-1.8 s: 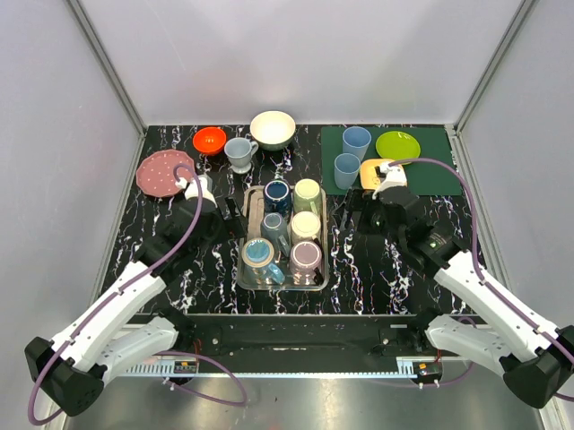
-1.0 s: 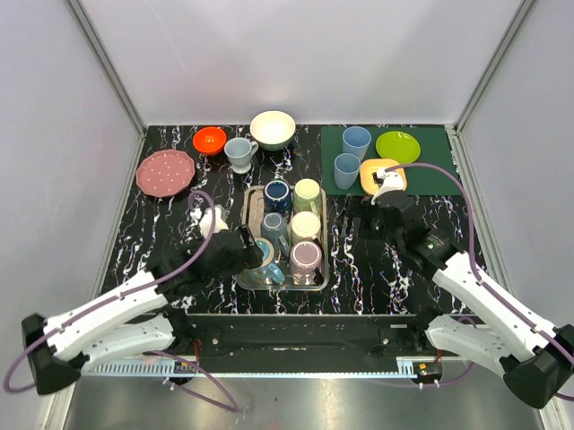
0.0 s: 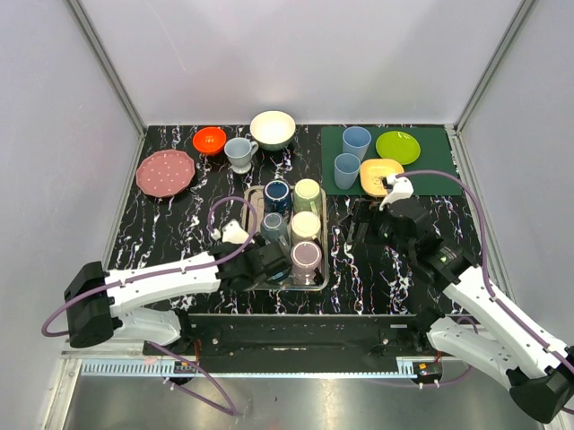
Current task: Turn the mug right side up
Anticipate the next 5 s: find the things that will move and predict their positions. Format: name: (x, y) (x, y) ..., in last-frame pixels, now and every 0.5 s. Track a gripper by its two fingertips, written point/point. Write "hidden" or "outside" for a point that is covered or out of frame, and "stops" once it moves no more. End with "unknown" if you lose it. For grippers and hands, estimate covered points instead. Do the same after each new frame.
blue butterfly mug: (260, 259) (260, 259) (260, 259) (257, 258) (242, 254) (273, 220) (295, 201) (303, 197) (296, 196) (316, 195) (394, 218)
left gripper: (274, 252)/(285, 274) (274, 256)/(282, 272) (272, 261)/(278, 270) (264, 265)/(271, 271) (244, 268)/(250, 275) (272, 242)/(273, 248) (293, 227)/(291, 232) (301, 224)/(298, 229) (288, 230)/(290, 237) (266, 226)/(266, 234) (245, 219)/(237, 247)
right gripper: (356, 202)/(349, 245) (357, 203)/(348, 245) (357, 204)/(348, 245) (352, 208)/(347, 245) (334, 226)/(346, 245) (320, 233)/(327, 243) (312, 234)/(315, 240) (305, 231)/(308, 236) (304, 224)/(306, 228) (326, 214)/(329, 219) (392, 229)/(398, 235)

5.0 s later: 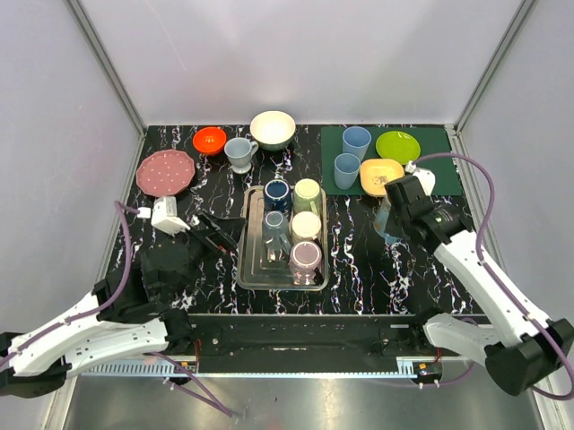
blue butterfly mug: (392, 218) (419, 220) (438, 217) (445, 213) stops
pink mug: (305, 260) (305, 260) (305, 260) (305, 260) (305, 260) (305, 260) (304, 259) (304, 257) (305, 249) (317, 232) (323, 222)
left gripper: (245, 219)/(237, 246) (249, 229)/(241, 255) (254, 237)/(246, 262) (255, 241)/(255, 265) (259, 236)/(268, 268) (252, 230)/(270, 262) (252, 246)/(253, 269) (254, 254)/(247, 275) (254, 255)/(247, 275) (275, 255)/(267, 270) (299, 254)/(295, 264)
right gripper: (390, 229)/(396, 236) (410, 226)/(417, 232) (421, 220)/(430, 225) (413, 208)/(426, 223) (383, 203)/(381, 235) (330, 238)/(334, 276) (305, 254)/(317, 282) (305, 259)/(315, 275) (313, 260)/(320, 270) (322, 253)/(326, 259) (323, 248)/(326, 253)

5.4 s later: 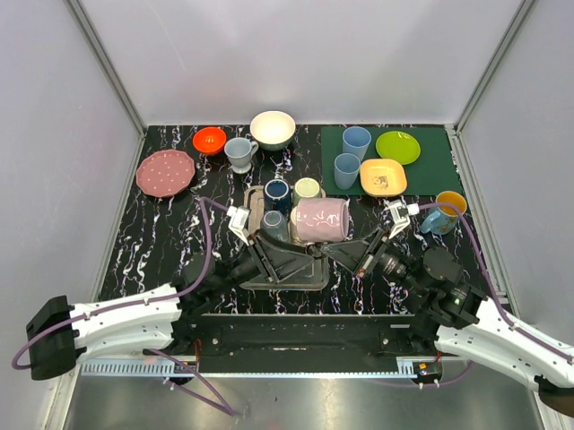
pink mug: (322, 220) (318, 218) (325, 218) (325, 192) (369, 212) (393, 217) stops
left gripper: (311, 252)/(313, 260) (316, 247)/(316, 252) (319, 245)/(317, 249) (323, 218)/(319, 223) (360, 231)/(355, 238) (391, 231)/(385, 238) (398, 231)/(389, 240) (383, 227)/(370, 241) (317, 223)/(315, 246) (246, 228)/(256, 260) (244, 245)/(236, 273)
right gripper: (320, 247)/(324, 252) (317, 246)/(320, 251) (319, 248)/(323, 254) (383, 229)/(396, 254) (420, 210)/(430, 241) (421, 217)/(428, 248) (421, 223)/(426, 252) (419, 227)/(424, 255) (380, 227)/(388, 256) (307, 227)/(322, 254) (301, 223)/(316, 245)

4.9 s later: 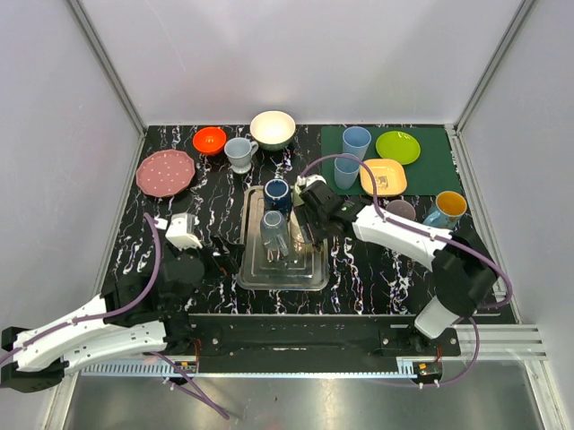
cream mug: (304, 223) (304, 223) (304, 222) (310, 223) (306, 215) (294, 203) (293, 206) (297, 203) (299, 202) (330, 185) (346, 220)
left gripper: (244, 245)/(235, 273) (245, 246)/(238, 273) (249, 247)/(241, 273) (251, 246)/(242, 273) (264, 248)/(261, 268) (287, 248)/(294, 256) (286, 228)/(290, 235) (301, 230)/(301, 236) (307, 232)/(305, 237) (329, 211)/(325, 217) (346, 233)/(339, 241)
right gripper: (300, 222)/(316, 246) (303, 224)/(316, 243) (310, 231)/(317, 240) (319, 236)/(324, 242) (314, 233)/(319, 238) (300, 225)/(303, 229) (302, 229)/(305, 234) (304, 227)/(307, 232) (308, 227)/(310, 233) (384, 207)/(398, 239) (404, 211)/(412, 242)

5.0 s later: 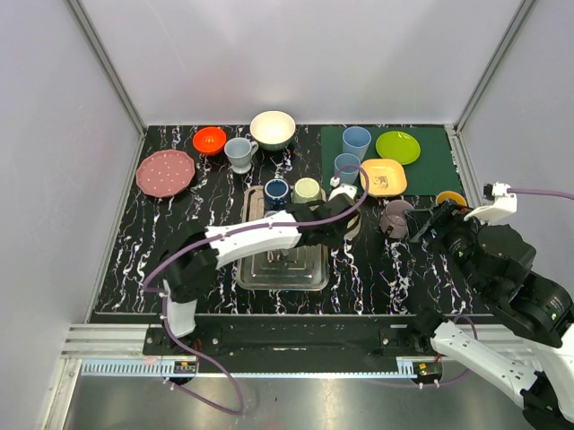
cream mug: (345, 220) (366, 215) (369, 215) (366, 215) hidden (366, 215) (366, 215) (366, 215) hidden (366, 215) (366, 215)
grey-blue faceted mug: (274, 231) (274, 231) (274, 231) (274, 231) (274, 231) (274, 231) (274, 230) (276, 226) (292, 212) (297, 207) (301, 205)
left gripper: (345, 233)/(339, 241) (366, 232)/(359, 238) (370, 231)/(361, 240) (346, 220)/(338, 238) (258, 223)/(267, 262) (240, 242)/(231, 269) (233, 246)/(223, 274) (233, 249)/(223, 276) (249, 247)/(240, 272) (278, 242)/(287, 253) (291, 232)/(300, 240)
right gripper: (404, 211)/(412, 242) (403, 217)/(411, 247) (406, 220)/(413, 250) (396, 222)/(401, 251) (328, 212)/(335, 251) (273, 222)/(290, 256) (271, 224)/(285, 250) (277, 235)/(285, 244) (298, 229)/(303, 235) (299, 226)/(302, 231) (303, 227)/(306, 231)

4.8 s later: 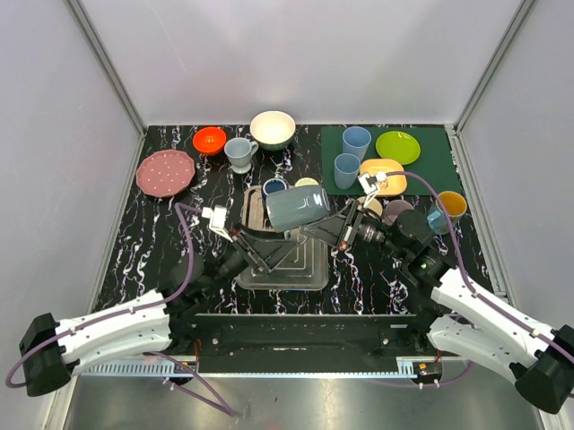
grey-blue faceted mug: (297, 208) (304, 203) (310, 203) (316, 214) hidden hidden hidden hidden hidden hidden hidden
left gripper: (283, 234)/(297, 243) (300, 231)/(303, 236) (307, 230)/(304, 235) (313, 237)/(308, 244) (337, 251)/(330, 259) (364, 265)/(356, 273) (383, 270)/(375, 278) (400, 272)/(391, 280) (397, 272)/(388, 280) (387, 264)/(378, 271) (384, 261)/(375, 269)
right gripper: (300, 228)/(303, 233) (306, 225)/(309, 230) (316, 225)/(319, 232) (356, 225)/(365, 244) (393, 223)/(403, 250) (407, 221)/(414, 250) (421, 221)/(426, 250) (438, 224)/(441, 253) stops

